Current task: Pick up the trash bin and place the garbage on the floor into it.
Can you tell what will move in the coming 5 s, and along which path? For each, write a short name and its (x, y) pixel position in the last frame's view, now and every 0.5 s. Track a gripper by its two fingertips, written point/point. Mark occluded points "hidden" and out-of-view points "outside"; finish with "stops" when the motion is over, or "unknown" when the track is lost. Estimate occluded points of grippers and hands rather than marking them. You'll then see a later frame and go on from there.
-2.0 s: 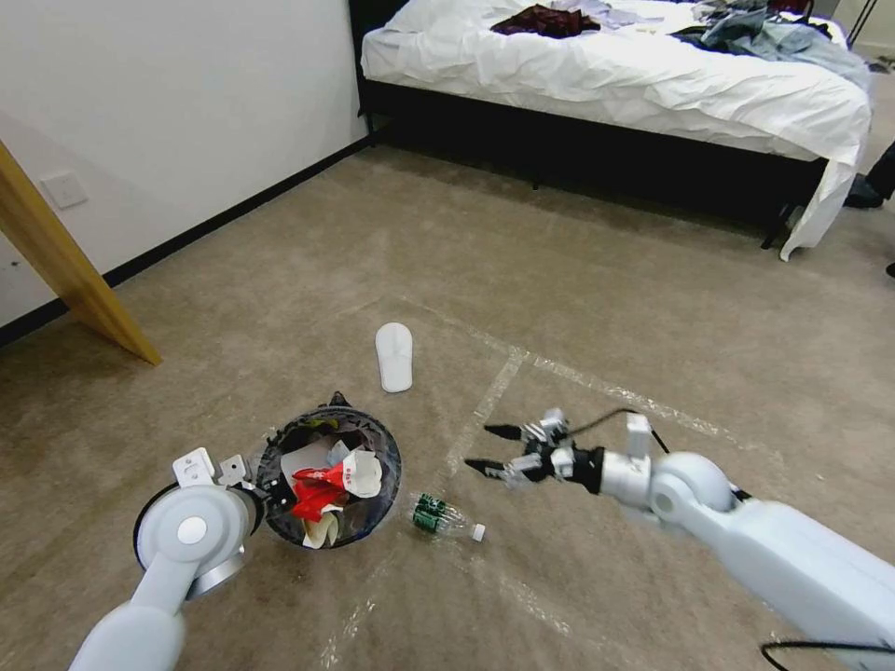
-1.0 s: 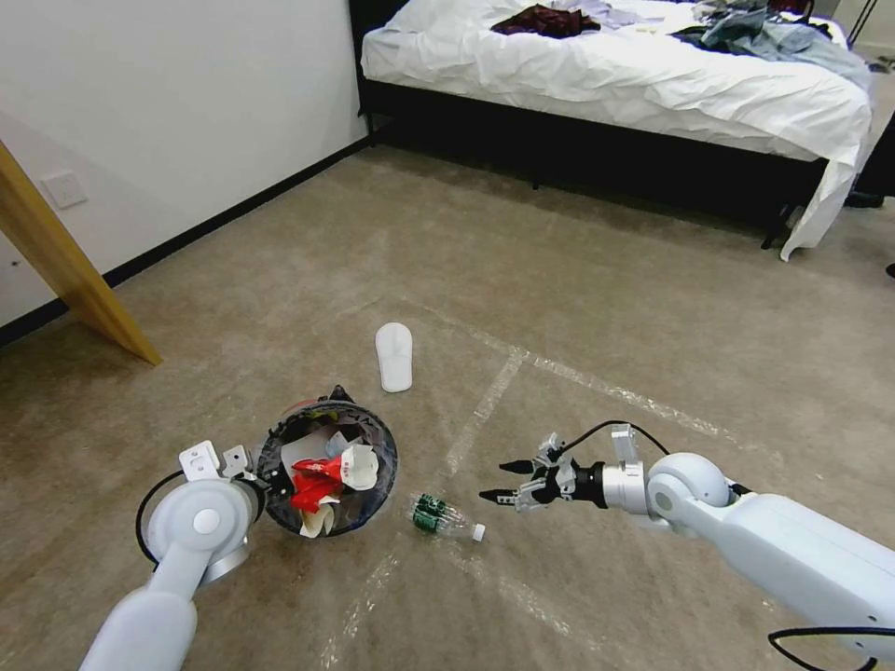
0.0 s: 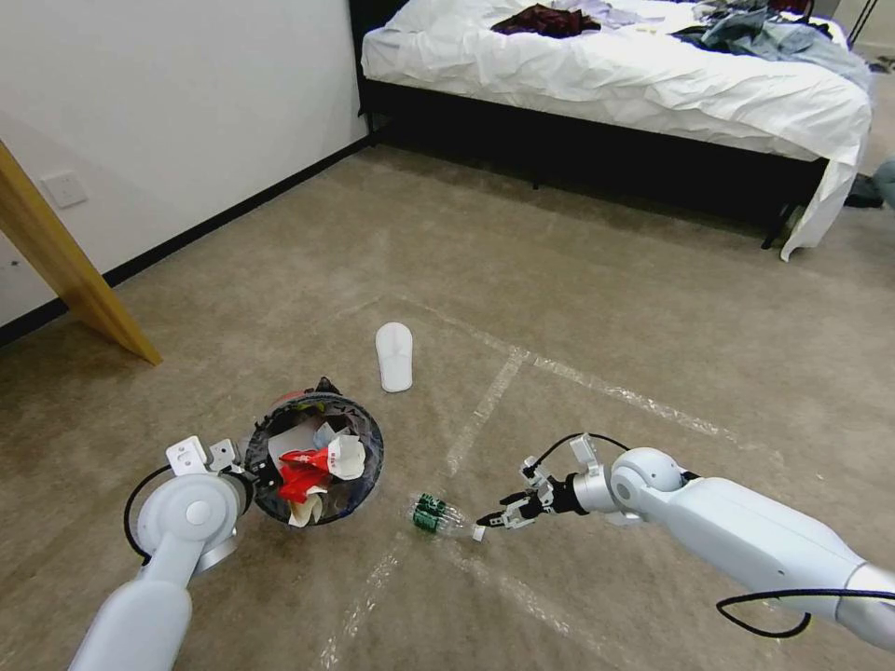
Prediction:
clear plastic bottle with green label: (443, 517) (443, 517) (443, 517) (443, 517) (443, 517) (443, 517) (443, 517) (447, 521) (441, 519) (436, 516) (425, 502)
robot's left gripper: (263, 476)/(263, 476) (269, 476)/(269, 476) (271, 478)/(271, 478) (269, 480)/(269, 480) (270, 482)/(270, 481) (274, 484)/(274, 484) (277, 485)/(277, 485) (275, 487)/(275, 487) (273, 489)/(273, 489) stops
robot's right gripper: (503, 501)/(480, 520) (508, 504)/(485, 522) (530, 492)/(512, 522) (530, 485)/(518, 519) (517, 478)/(505, 511) (485, 477)/(471, 510) (467, 479)/(454, 513) (474, 498)/(462, 534) (472, 500)/(460, 535) (468, 502)/(458, 530) (459, 511)/(455, 522)

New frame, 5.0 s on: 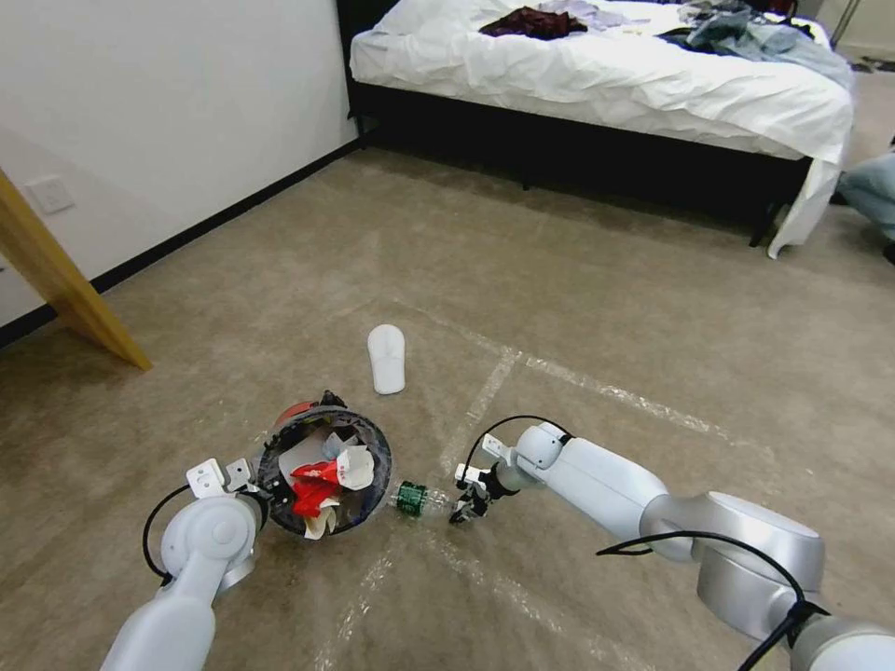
trash bin with black liner: (324, 470) (330, 472) (336, 475) (346, 474) (355, 476) stops
clear plastic bottle with green label: (425, 502) (433, 471) (440, 441) (402, 422) (328, 420) (255, 418) (337, 426) (385, 438) (384, 452) (385, 461) (388, 469)
robot's left gripper: (277, 494)/(277, 493) (282, 492)/(283, 492) (285, 489)/(285, 489) (299, 488)/(299, 488) (321, 491)/(321, 491) (318, 493)/(318, 493) (312, 488)/(313, 488) stops
robot's right gripper: (459, 511)/(455, 522) (471, 497)/(467, 508) (485, 458)/(480, 469) (448, 447)/(442, 457) (382, 451)/(374, 456) (278, 499)/(265, 492) (340, 498)/(331, 492) (398, 501)/(389, 495) (388, 517)/(379, 509) (399, 524)/(390, 520) (404, 532)/(395, 530)

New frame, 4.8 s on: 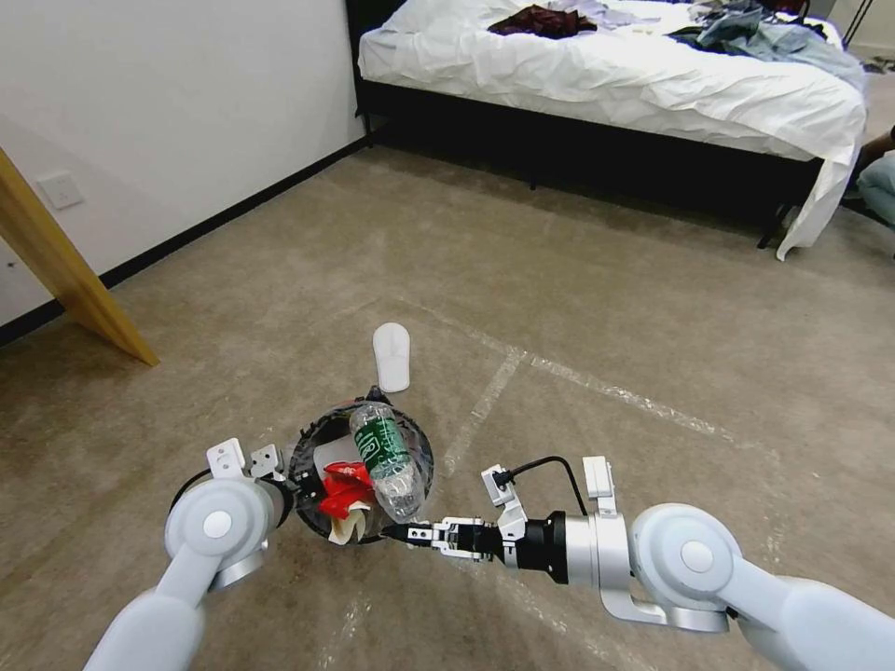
clear plastic bottle with green label: (389, 468) (386, 469) (382, 470) (379, 469) (376, 468) (374, 467) (377, 469) (378, 473) stops
robot's right gripper: (402, 531)/(393, 529) (405, 533)/(396, 531) (388, 530)/(379, 526) (378, 533)/(369, 529) (376, 529)/(366, 522) (382, 524)/(368, 512) (387, 517)/(366, 500) (393, 513)/(363, 490) stops

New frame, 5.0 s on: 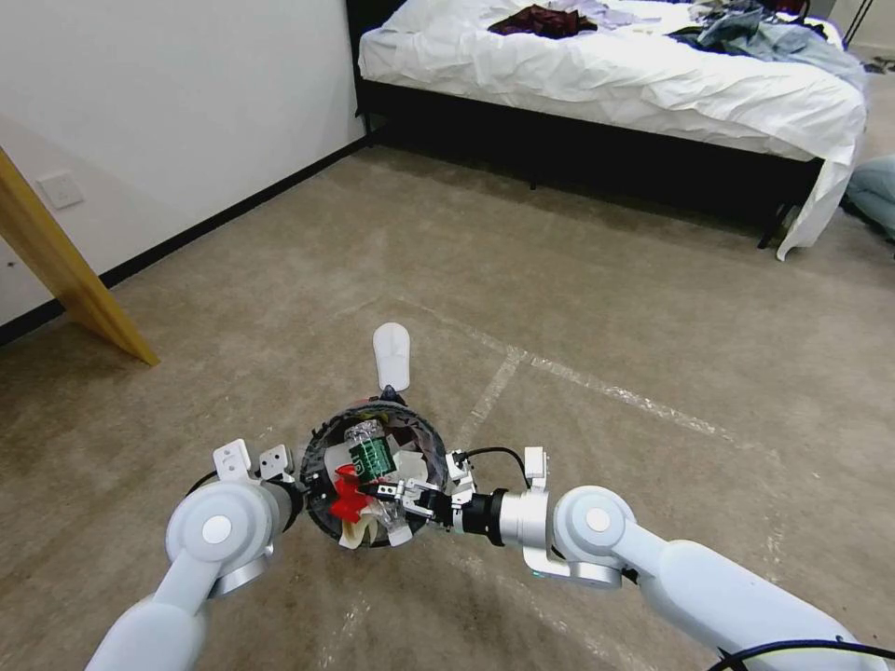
trash bin with black liner: (375, 474) (376, 481) (378, 487) (378, 490) (378, 492) (377, 493) (375, 493) (374, 493) (371, 493) (362, 495) (361, 496)
clear plastic bottle with green label: (376, 477) (369, 484) (370, 490) (376, 497) (383, 506) (416, 534) (466, 577) (516, 619) (526, 632) stops
robot's left gripper: (321, 488)/(321, 487) (322, 495)/(322, 495) (326, 502)/(326, 502) (326, 505)/(326, 505) (325, 509)/(325, 509) (324, 511)/(324, 511) (323, 510)/(324, 510) (320, 510)/(320, 510) (318, 511)/(318, 510) (309, 513)/(309, 513) (307, 514)/(308, 514)
robot's right gripper: (395, 509)/(365, 487) (394, 508)/(364, 486) (397, 507)/(367, 486) (401, 503)/(371, 481) (407, 495)/(379, 472) (407, 480)/(379, 458) (411, 474)/(383, 452) (415, 472)/(388, 450) (428, 475)/(401, 454) (456, 486)/(427, 470) (469, 497)/(439, 486)

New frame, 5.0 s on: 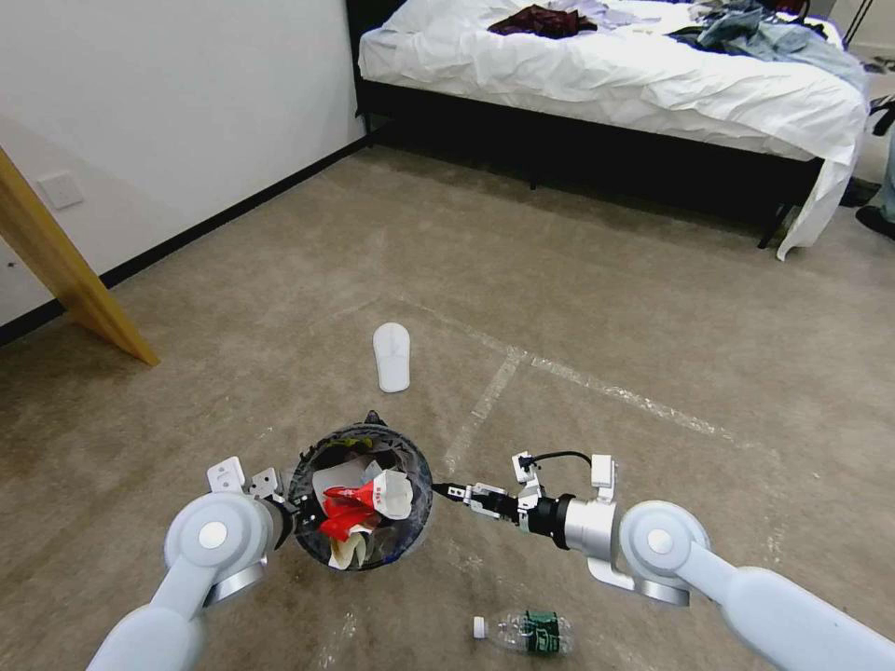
trash bin with black liner: (361, 496) (359, 498) (358, 499) (355, 500) (353, 496) (351, 495) (347, 494) (337, 492) stops
robot's left gripper: (307, 514)/(308, 514) (306, 517)/(307, 517) (304, 518)/(304, 518) (303, 518)/(303, 518) (302, 518)/(302, 518) (300, 519)/(300, 519) (296, 519)/(296, 518) (282, 511)/(283, 511) stops
robot's right gripper: (469, 497)/(439, 486) (491, 506)/(458, 503) (553, 535)/(517, 554) (579, 531)/(555, 579) (580, 559)/(578, 623) (575, 571)/(575, 635) (548, 565)/(545, 624) (507, 553)/(503, 608) (489, 567)/(485, 623) (490, 576)/(488, 634) (512, 596)/(511, 657)

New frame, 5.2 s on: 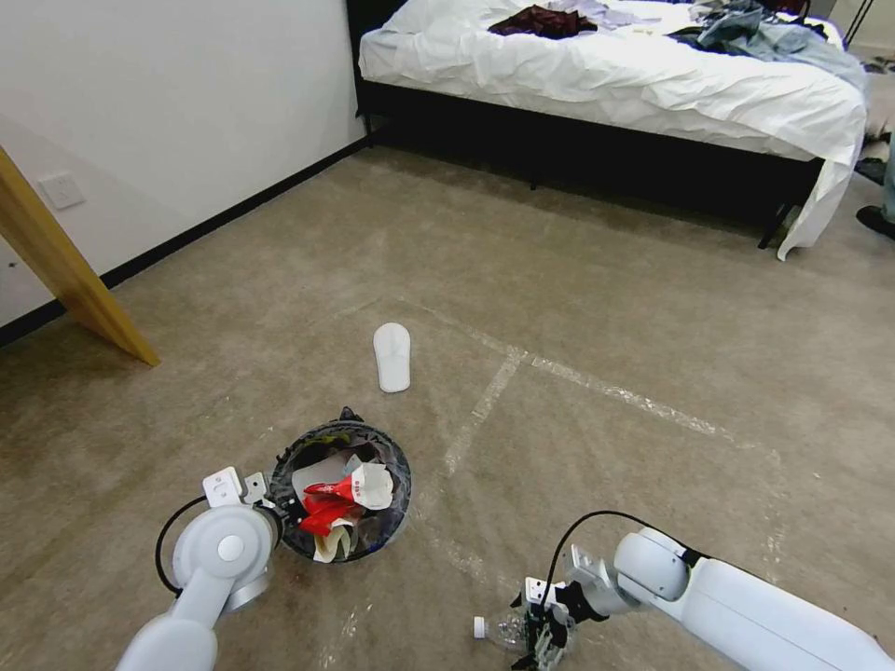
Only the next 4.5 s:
trash bin with black liner: (340, 491) (338, 490) (337, 487) (338, 486) (339, 485) (344, 486) (351, 491) (358, 496) (365, 495) (372, 489)
clear plastic bottle with green label: (526, 632) (528, 637) (526, 635) (521, 626) (521, 606) (537, 558) (541, 512) (512, 462) (484, 431) (448, 423)
robot's left gripper: (289, 515)/(289, 515) (288, 518)/(289, 518) (289, 516)/(289, 515) (288, 514)/(289, 513) (292, 513)/(293, 513) (296, 508)/(297, 508) (300, 511)/(300, 511) (306, 510)/(306, 510) (312, 504)/(312, 504) (317, 502)/(318, 502)
robot's right gripper: (515, 604)/(515, 665) (516, 615)/outside (512, 606)/(512, 663) (504, 607)/(502, 633) (501, 603)/(500, 619) (526, 546)/(525, 560) (522, 499)/(519, 513) (492, 443)/(487, 457) (462, 414)/(456, 429) (430, 408)/(424, 426)

